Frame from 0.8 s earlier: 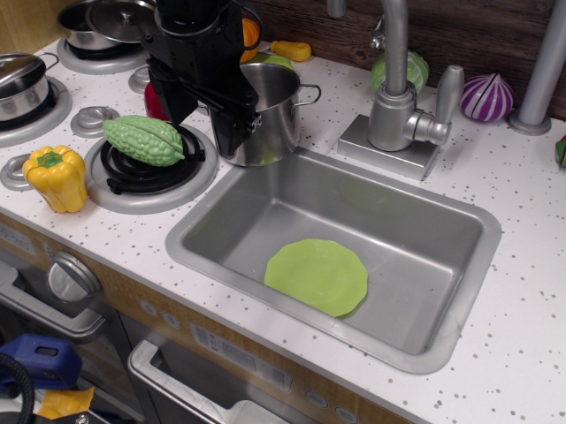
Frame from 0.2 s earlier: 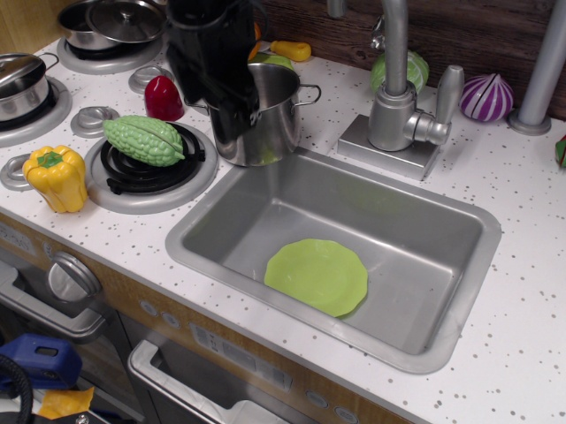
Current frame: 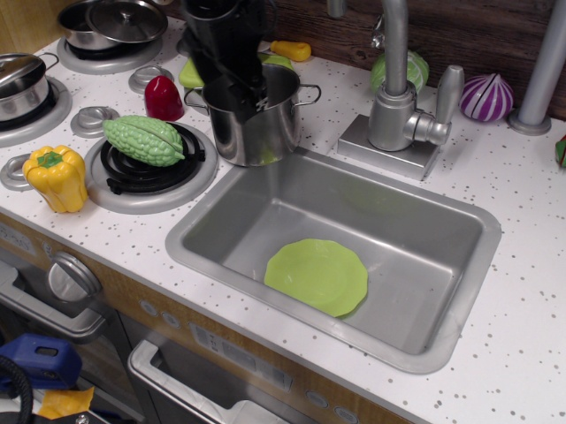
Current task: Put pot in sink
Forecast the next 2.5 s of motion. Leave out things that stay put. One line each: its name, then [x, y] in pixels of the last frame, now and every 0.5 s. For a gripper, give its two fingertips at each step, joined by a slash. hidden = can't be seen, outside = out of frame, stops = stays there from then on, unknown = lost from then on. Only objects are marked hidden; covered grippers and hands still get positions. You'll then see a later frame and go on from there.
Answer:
tall steel pot: [253, 114] [253, 114] [253, 114] [243, 114] [259, 149] [275, 184]
black robot gripper: [245, 121]/[210, 87] [260, 135]/[224, 101] [267, 146]/[238, 118] [267, 141]/[258, 133] [296, 177]/[284, 168] [324, 212]/[310, 204]

